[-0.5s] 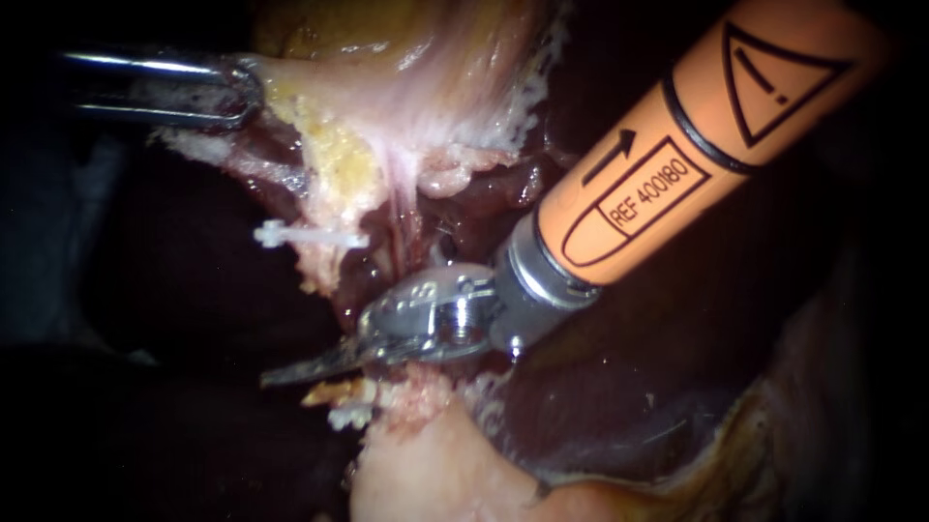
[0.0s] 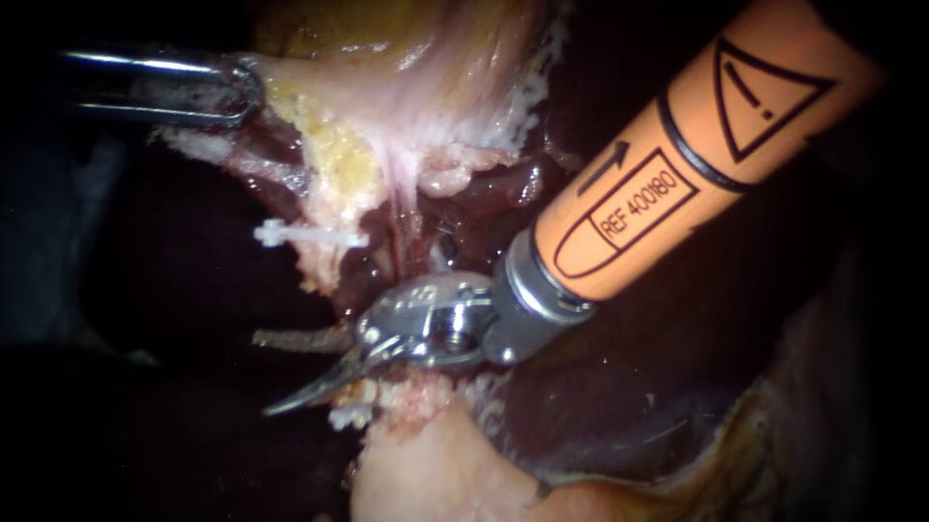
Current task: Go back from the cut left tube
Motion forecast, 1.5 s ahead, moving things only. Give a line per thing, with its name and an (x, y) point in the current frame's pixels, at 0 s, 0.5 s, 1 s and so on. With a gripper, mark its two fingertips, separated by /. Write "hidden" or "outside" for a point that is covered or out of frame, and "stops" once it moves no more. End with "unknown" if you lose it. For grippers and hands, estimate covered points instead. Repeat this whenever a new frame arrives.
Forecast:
left gripper: (253, 70)/(254, 106) (253, 68)/(254, 105) (254, 68)/(255, 103) (276, 70)/(278, 106)
right gripper (scissors): (254, 336)/(263, 413) (394, 318)/(409, 407) (548, 274)/(563, 369) (579, 264)/(594, 360)

